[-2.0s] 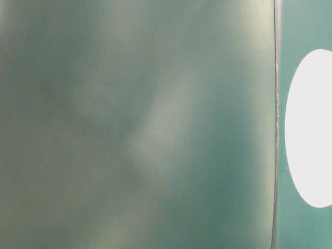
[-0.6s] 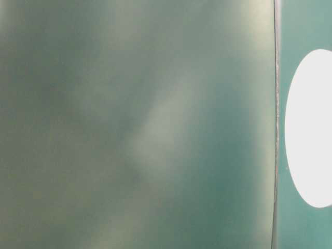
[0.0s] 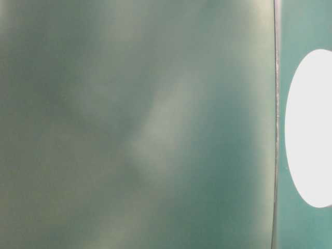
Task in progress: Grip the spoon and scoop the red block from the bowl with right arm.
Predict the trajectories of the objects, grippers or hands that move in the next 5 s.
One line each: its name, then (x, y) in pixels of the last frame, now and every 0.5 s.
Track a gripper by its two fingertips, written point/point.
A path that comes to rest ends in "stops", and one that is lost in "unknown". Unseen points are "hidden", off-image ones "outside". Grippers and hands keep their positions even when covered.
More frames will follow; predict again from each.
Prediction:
red plastic spoon: hidden (283, 18) (249, 23) (244, 50) (264, 74) (290, 62) (308, 60) (315, 86) (306, 114) (303, 118) (287, 119)
small red-orange block: hidden hidden hidden hidden hidden hidden hidden hidden (329, 170) (328, 170) (316, 168)
black robot gripper: outside outside outside (229, 30)/(226, 37) (250, 61)/(247, 67) (274, 53)/(272, 58) (302, 54)/(300, 59) (309, 79)/(308, 83) (298, 105)/(295, 109) (294, 109)/(292, 112) (277, 109)/(275, 114)

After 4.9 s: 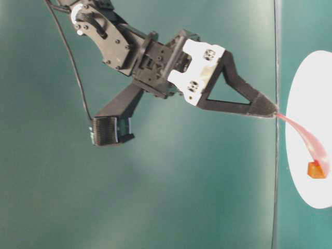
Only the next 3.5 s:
red plastic spoon: (288, 121) (281, 107) (266, 93) (250, 94) (234, 94) (219, 95) (208, 95) (196, 95)
small red-orange block: (317, 170) (308, 155) (282, 140) (261, 142) (240, 144) (224, 145) (214, 145) (204, 145)
black robot gripper: (278, 112)/(275, 116) (271, 95)/(269, 99) (259, 77)/(257, 82) (245, 77)/(242, 82) (230, 77)/(227, 82) (216, 77)/(213, 81) (204, 76)/(201, 81) (191, 76)/(188, 80)

